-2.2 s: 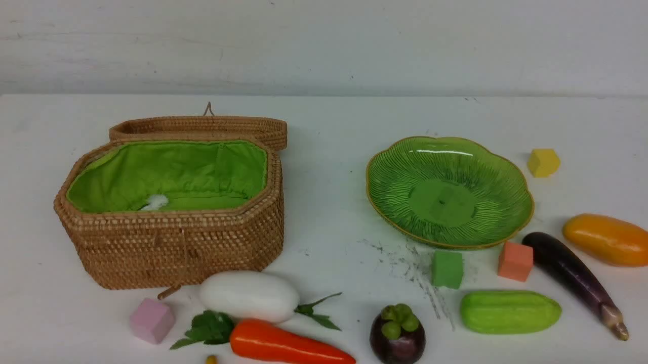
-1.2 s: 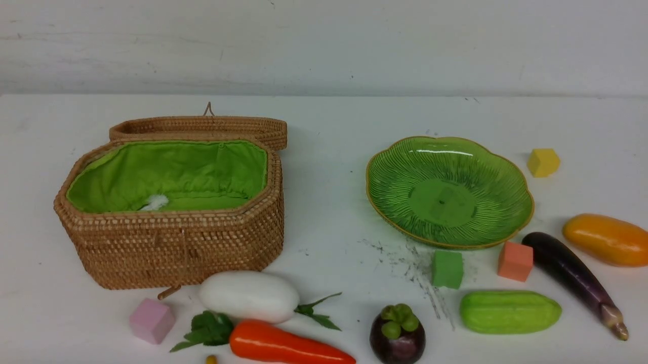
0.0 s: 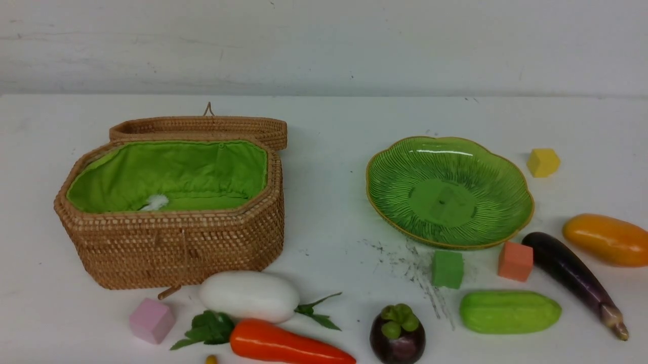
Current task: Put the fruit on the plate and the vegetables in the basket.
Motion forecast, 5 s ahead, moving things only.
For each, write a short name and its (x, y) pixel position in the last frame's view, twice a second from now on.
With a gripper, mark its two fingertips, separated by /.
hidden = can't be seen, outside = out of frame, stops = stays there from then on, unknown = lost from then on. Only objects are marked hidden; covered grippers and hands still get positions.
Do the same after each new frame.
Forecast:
orange mango: (611, 240) (611, 240) (611, 240) (611, 240) (611, 240) (611, 240) (611, 239) (611, 235) (607, 193) (481, 134) (432, 175)
robot's right gripper: outside outside outside outside (633, 223)/outside (627, 214)/(647, 186) (617, 235)/(633, 197) (603, 272)/(612, 236) (609, 221)/(628, 190) (455, 157)/(476, 129) (413, 201)/(439, 181)

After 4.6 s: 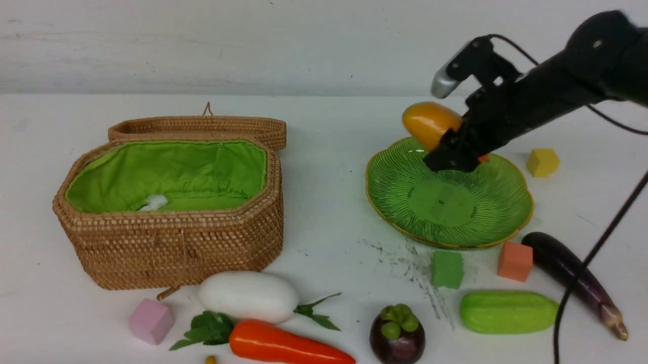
orange mango: (443, 132) (429, 185) (429, 190) stops
purple eggplant: (575, 280) (575, 280) (575, 280) (576, 278) (578, 270) (582, 205) (586, 127) (344, 99) (242, 172) hidden hidden
robot's right gripper: (430, 163)/(452, 136) (415, 205)/(443, 184) (457, 187)/(487, 163) (590, 231)/(628, 215) (558, 273)/(589, 260) (565, 283)/(584, 274) (564, 139)/(588, 130) (332, 118)/(346, 102) (167, 167)/(182, 145) (202, 179)/(225, 147) (317, 64)/(339, 35)

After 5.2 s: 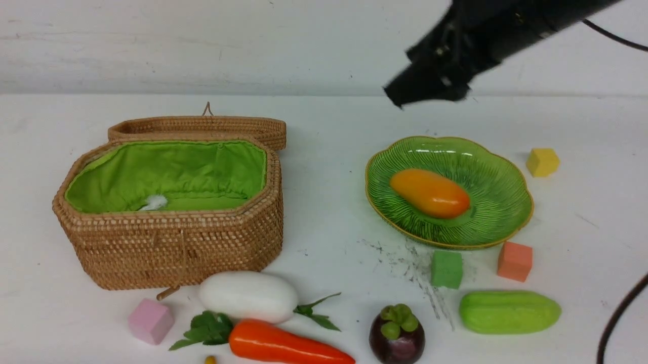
green cucumber: (509, 311) (509, 311) (509, 311) (508, 316) (450, 219) (311, 149) (200, 127) hidden hidden hidden hidden
purple mangosteen: (397, 337) (397, 337) (397, 337) (397, 337) (397, 337) (397, 337) (397, 337) (397, 337) (397, 337) (399, 338) (418, 332)
robot's right gripper: (388, 91)/(409, 60) (523, 293)/(519, 249) (523, 314)/(519, 270) (512, 335)/(508, 294) (494, 296)/(493, 265) (248, 101)/(266, 68) (203, 176)/(221, 151) (239, 158)/(263, 121) (403, 279)/(426, 240) (371, 337)/(406, 309) (396, 363)/(423, 332)

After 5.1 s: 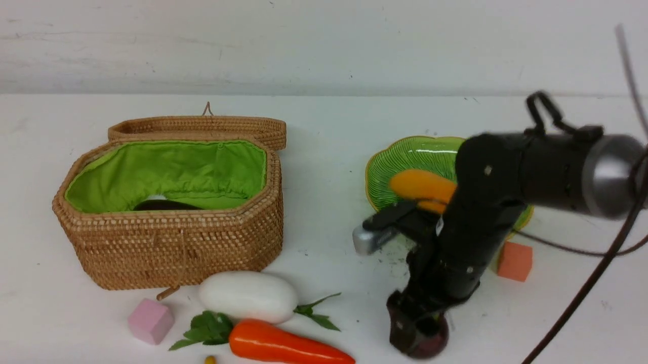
purple mangosteen: (421, 331) (459, 232) (484, 174) (476, 185) stops
robot's right gripper: (398, 351)/(424, 320) (470, 166)/(506, 157) (463, 185)/(498, 184) (460, 182)/(499, 182) (509, 124)/(548, 117) (647, 132)/outside outside outside outside stops

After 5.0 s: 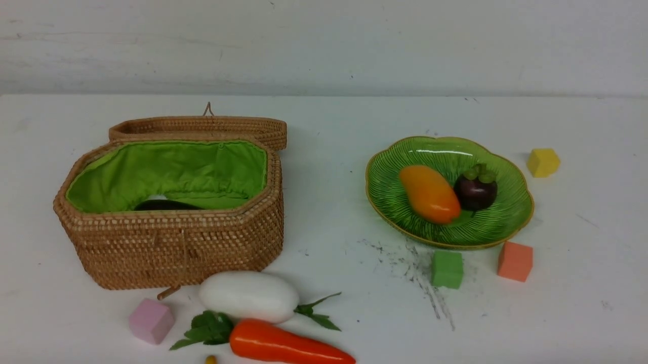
yellow banana: (271, 363) (271, 363) (271, 363) (271, 363) (271, 363) (271, 363) hidden hidden hidden (303, 313) (407, 184)
robot's left gripper: outside outside outside outside outside outside outside (255, 363)/outside outside outside (397, 185)/(399, 212)

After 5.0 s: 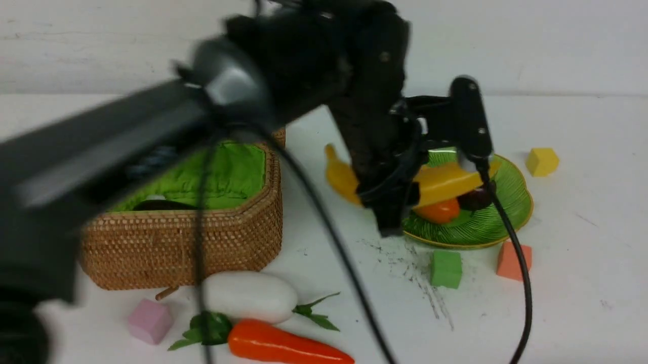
yellow banana: (407, 184) (437, 202) (441, 216) stops
orange carrot with leaves: (268, 342) (268, 342) (268, 342) (268, 342) (268, 342) (267, 346) (259, 363) (253, 350) (201, 247) (150, 169) (167, 198)
robot's left gripper: (397, 185)/(399, 212) (439, 194)/(436, 216) (439, 197)/(438, 244) (405, 160)/(409, 209) (266, 227)/(259, 284) (289, 326)/outside outside outside (226, 192)/(226, 216) (190, 179)/(191, 199) (179, 162)/(189, 209)

